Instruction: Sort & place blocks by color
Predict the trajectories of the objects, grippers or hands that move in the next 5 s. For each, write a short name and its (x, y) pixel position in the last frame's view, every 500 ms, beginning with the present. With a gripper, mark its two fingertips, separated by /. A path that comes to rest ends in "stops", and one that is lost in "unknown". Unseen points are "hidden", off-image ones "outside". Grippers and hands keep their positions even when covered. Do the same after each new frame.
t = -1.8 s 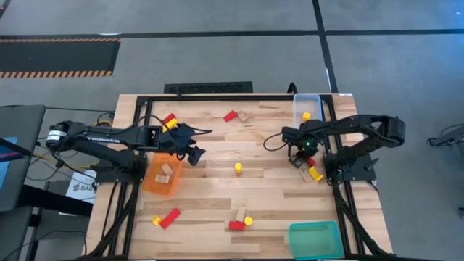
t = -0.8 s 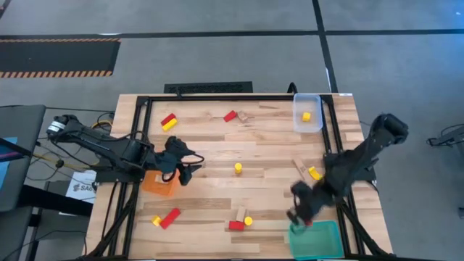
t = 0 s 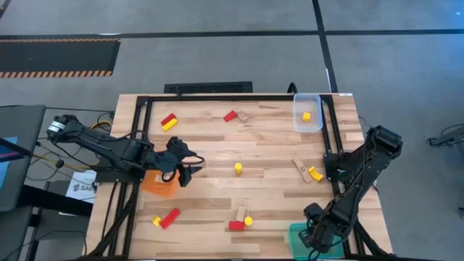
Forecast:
long red block: (170, 218) (170, 218) (170, 218) (170, 219) (171, 219) (177, 216) (209, 195) (229, 192) (234, 204) (239, 201) (239, 201)
robot's left gripper: (197, 155)/(202, 167) (203, 157)/(207, 169) (185, 204)/(188, 216) (168, 215)/(177, 225) (170, 213)/(178, 224) (177, 217)/(179, 220) (209, 178)/(211, 181) (233, 196)/(231, 200) (240, 201)/(239, 204) (244, 196)/(242, 199) (244, 197)/(242, 200)
robot's right gripper: (315, 238)/(325, 233) (306, 221)/(314, 216) (288, 199)/(294, 191) (281, 183)/(285, 174) (280, 180)/(284, 172) (281, 182)/(285, 174) (275, 188)/(278, 180) (260, 195)/(258, 184) (254, 199)/(247, 187) (248, 202)/(241, 191) (244, 201)/(241, 197)

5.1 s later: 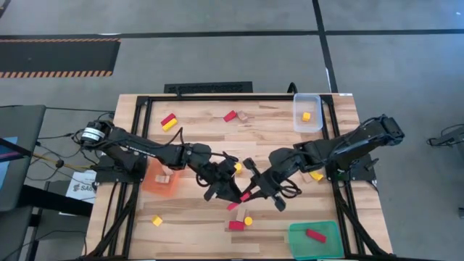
long red block: (239, 201) (298, 218) (313, 230) (306, 236) (300, 240) stops
robot's left gripper: (244, 197)/(242, 200) (229, 178)/(230, 185) (226, 168)/(229, 175) (226, 168)/(229, 175) (226, 168)/(229, 175) (226, 163)/(229, 170) (226, 162)/(230, 169) (227, 162)/(230, 169) (226, 163)/(229, 170) (223, 165)/(226, 172) (222, 166)/(226, 173)
robot's right gripper: (244, 201)/(242, 198) (301, 218)/(299, 215) (315, 233)/(316, 230) (313, 239)/(315, 229) (307, 230)/(308, 221) (295, 215)/(294, 205) (303, 187)/(309, 180) (312, 177)/(319, 170) (299, 167)/(306, 160) (296, 169)/(303, 162) (293, 165)/(296, 162)

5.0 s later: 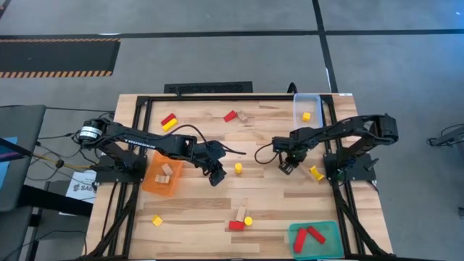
long plain wooden block: (304, 169) (294, 167) (255, 159) (237, 161) (227, 163) (210, 159) hidden (154, 178) stops
robot's left gripper: (222, 166)/(226, 173) (220, 154)/(225, 161) (229, 157)/(230, 163) (236, 161)/(236, 167) (236, 168)/(236, 169) (194, 161)/(195, 162) (160, 171)/(161, 172) (154, 166)/(159, 169) (167, 155)/(174, 158) (179, 122)/(188, 127) (166, 118)/(177, 123)
robot's right gripper: (293, 164)/(295, 162) (278, 159)/(280, 157) (245, 139)/(245, 138) (229, 147)/(229, 146) (228, 151)/(227, 149) (235, 151)/(234, 146) (235, 158)/(235, 153) (236, 159)/(235, 154) (236, 164)/(235, 159) (244, 170)/(242, 165) (247, 158)/(247, 152)

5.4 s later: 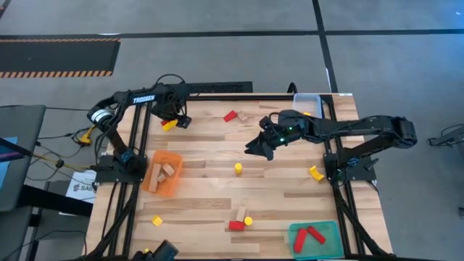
long yellow block: (170, 125) (177, 128) (187, 134) (187, 134) (186, 133) (186, 132) (240, 142) (244, 149) (242, 159) (239, 164) (237, 166)
robot's left gripper: (170, 123)/(180, 127) (178, 129)/(185, 132) (195, 132)/(201, 137) (188, 129)/(192, 136) (183, 134)/(187, 140) (185, 137)/(187, 139) (239, 144)/(239, 147) (243, 154)/(241, 155) (241, 165)/(239, 166) (238, 167)/(236, 168) (235, 169)/(234, 169)
robot's right gripper: (244, 152)/(246, 147) (248, 162)/(249, 156) (250, 164)/(252, 158) (251, 168)/(252, 161) (251, 167)/(252, 161) (253, 167)/(254, 161) (268, 154)/(272, 147) (259, 152)/(258, 139) (248, 161)/(244, 148) (245, 166)/(241, 155) (244, 165)/(242, 162)

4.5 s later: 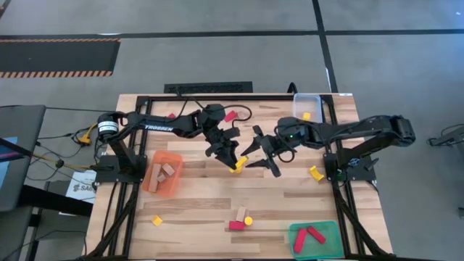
long yellow block: (239, 164) (237, 166) (253, 163) (288, 129) hidden hidden (304, 114) (304, 109) stops
robot's left gripper: (238, 167)/(236, 168) (235, 169)/(234, 169) (240, 158)/(236, 160) (240, 131)/(241, 136) (233, 137)/(235, 143) (233, 142)/(234, 149) (231, 145)/(233, 153) (233, 148)/(234, 156) stops
robot's right gripper: (245, 166)/(241, 155) (244, 165)/(242, 162) (258, 167)/(257, 164) (294, 121)/(296, 119) (309, 105)/(312, 104) (301, 104)/(310, 101) (288, 113)/(299, 109) (300, 107)/(300, 107) (302, 106)/(302, 106) stops

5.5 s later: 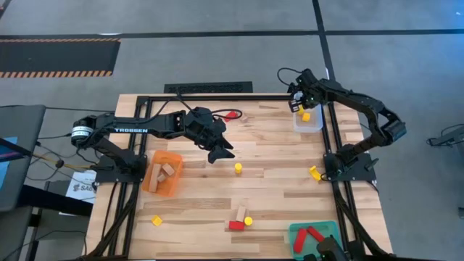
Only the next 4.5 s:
robot's left gripper: (233, 149)/(234, 156) (233, 149)/(234, 156) (233, 148)/(234, 156) (233, 148)/(234, 156) (232, 149)/(233, 157) (229, 158)/(227, 170) (237, 156)/(237, 168) (241, 162)/(240, 174) (242, 163)/(241, 174) (242, 165)/(242, 169)
robot's right gripper: (304, 104)/(304, 104) (303, 105)/(303, 105) (304, 106)/(304, 106) (308, 100)/(308, 100) (294, 112)/(294, 111) (284, 135)/(284, 135) (288, 151)/(288, 151) (290, 154)/(290, 154) stops

